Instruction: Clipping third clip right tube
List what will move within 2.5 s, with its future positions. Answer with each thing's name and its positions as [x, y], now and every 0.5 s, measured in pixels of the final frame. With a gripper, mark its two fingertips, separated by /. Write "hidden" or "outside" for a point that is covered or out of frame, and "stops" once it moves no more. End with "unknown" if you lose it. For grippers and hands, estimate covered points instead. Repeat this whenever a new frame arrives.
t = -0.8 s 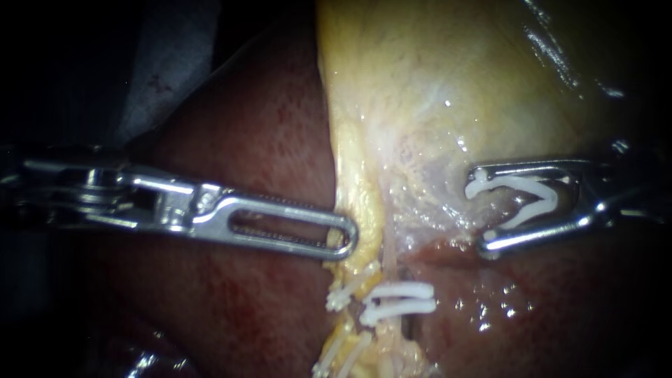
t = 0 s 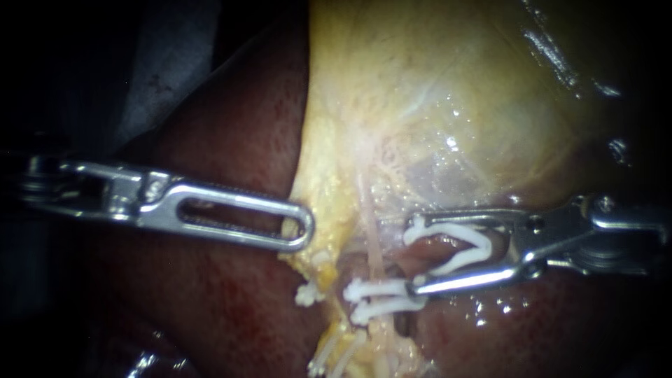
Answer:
white surgical clip: [448, 250] [425, 249] [400, 252] [375, 265] [368, 252] [364, 243]
left gripper: [313, 227]/[308, 231] [308, 229]/[302, 233] [303, 230]/[298, 234] [298, 227]/[293, 231] [290, 220]/[285, 225] [290, 220]/[285, 225]
right gripper: [406, 222]/[411, 287] [385, 223]/[388, 284] [361, 226]/[363, 286] [336, 238]/[335, 299] [328, 228]/[327, 285] [324, 237]/[322, 258]

